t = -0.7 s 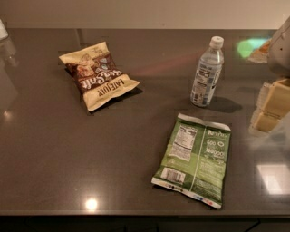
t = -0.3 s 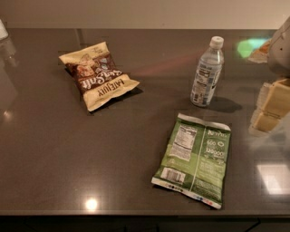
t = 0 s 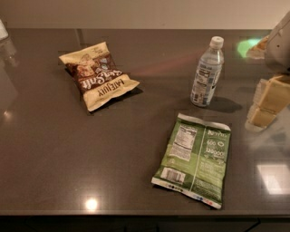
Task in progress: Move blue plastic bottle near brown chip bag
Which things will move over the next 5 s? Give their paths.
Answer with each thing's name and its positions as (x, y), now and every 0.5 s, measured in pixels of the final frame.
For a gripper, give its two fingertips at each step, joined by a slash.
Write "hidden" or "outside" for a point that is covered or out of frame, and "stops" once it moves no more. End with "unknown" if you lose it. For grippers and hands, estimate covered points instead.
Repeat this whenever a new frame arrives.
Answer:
clear plastic water bottle: (207, 74) (207, 74) (207, 74) (207, 74) (207, 74) (205, 73) (199, 71) (188, 66) (172, 60) (159, 60) (152, 62)
robot gripper: (251, 129)/(248, 55) (235, 112)/(239, 47) (227, 96)/(237, 39) (222, 89)/(235, 38) (212, 86)/(226, 44) (202, 83)/(215, 52) (195, 76)/(206, 52) (184, 68)/(194, 49) (168, 62)/(178, 43) (155, 61)/(165, 43) (147, 63)/(157, 46)

